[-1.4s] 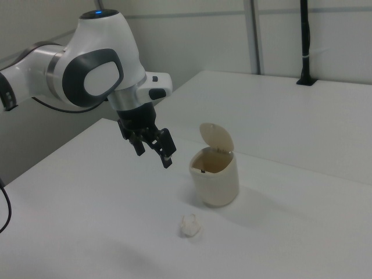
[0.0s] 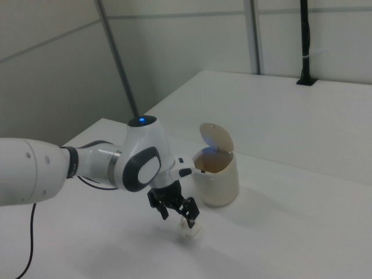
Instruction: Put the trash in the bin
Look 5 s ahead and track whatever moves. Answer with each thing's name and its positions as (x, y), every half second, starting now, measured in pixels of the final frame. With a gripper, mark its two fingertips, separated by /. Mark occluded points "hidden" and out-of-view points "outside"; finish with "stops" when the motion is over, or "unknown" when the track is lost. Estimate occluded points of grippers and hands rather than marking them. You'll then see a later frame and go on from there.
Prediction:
crumpled white paper: (190, 226) (187, 205) (184, 184) (183, 172) hidden hidden hidden hidden hidden hidden hidden
gripper: (191, 225)/(167, 218) (193, 229)/(176, 224) (192, 204)/(183, 202) (194, 159)/(185, 157) (209, 157)/(195, 154) (208, 161)/(184, 155) (179, 165)/(155, 157) (169, 168)/(144, 159) (171, 165)/(147, 156) stops

